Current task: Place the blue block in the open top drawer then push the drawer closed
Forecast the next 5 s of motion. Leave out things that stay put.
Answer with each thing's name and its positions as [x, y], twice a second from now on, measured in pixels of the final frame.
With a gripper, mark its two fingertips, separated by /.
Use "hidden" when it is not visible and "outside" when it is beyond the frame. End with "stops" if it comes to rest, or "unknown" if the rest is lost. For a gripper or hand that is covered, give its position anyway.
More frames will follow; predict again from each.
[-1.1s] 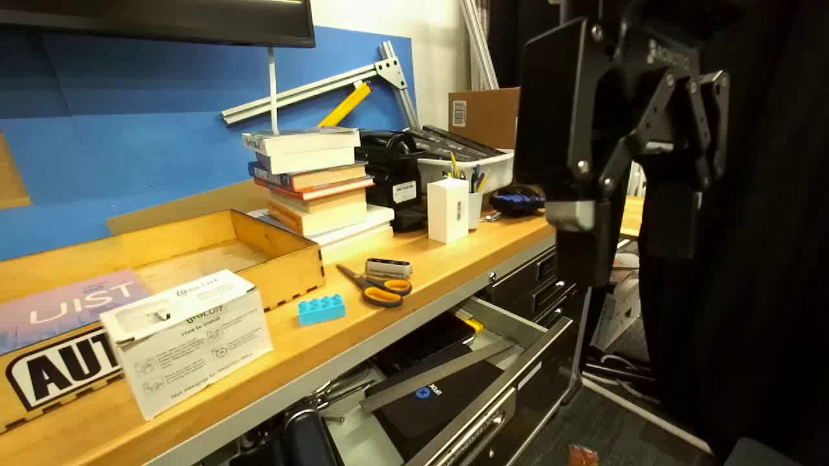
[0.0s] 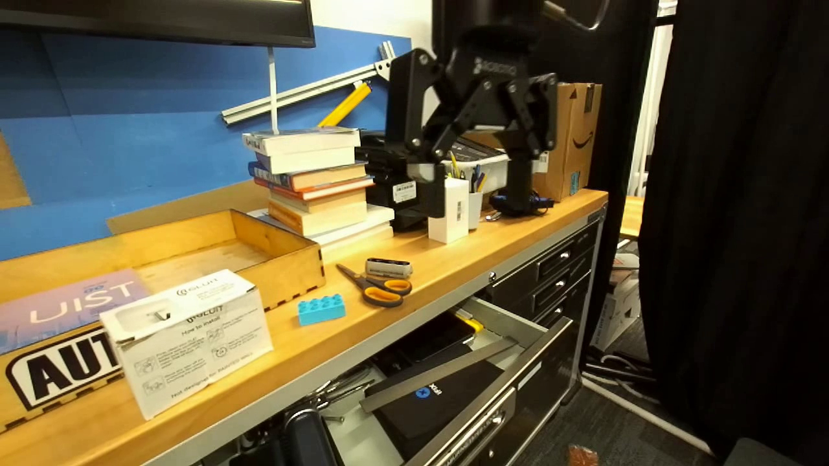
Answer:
blue toy block: [321, 309] [321, 309] [321, 309] [321, 309] [321, 309] [318, 307] [331, 346] [364, 373] [399, 398] stops
gripper: [514, 203]/[438, 216] [424, 221]/[365, 242] [356, 266]/[294, 290] [341, 277]/[281, 303] [350, 287]/[293, 309] [343, 302]/[299, 318] [353, 333]/[302, 351] [409, 375]/[356, 398] [428, 363]/[372, 384] [452, 389]/[379, 414] [541, 458]/outside

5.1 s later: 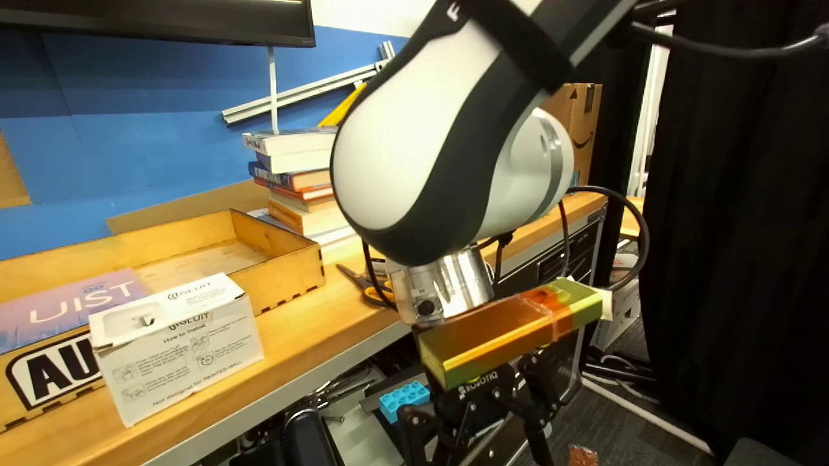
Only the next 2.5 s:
black metal drawer: [417, 399] [412, 397] [387, 386] [364, 376] [357, 373] [352, 371]
gripper: [542, 464]/outside outside [455, 404]/[397, 447] [425, 374]/[375, 415] [400, 359]/[351, 398] [352, 351]/[269, 383]

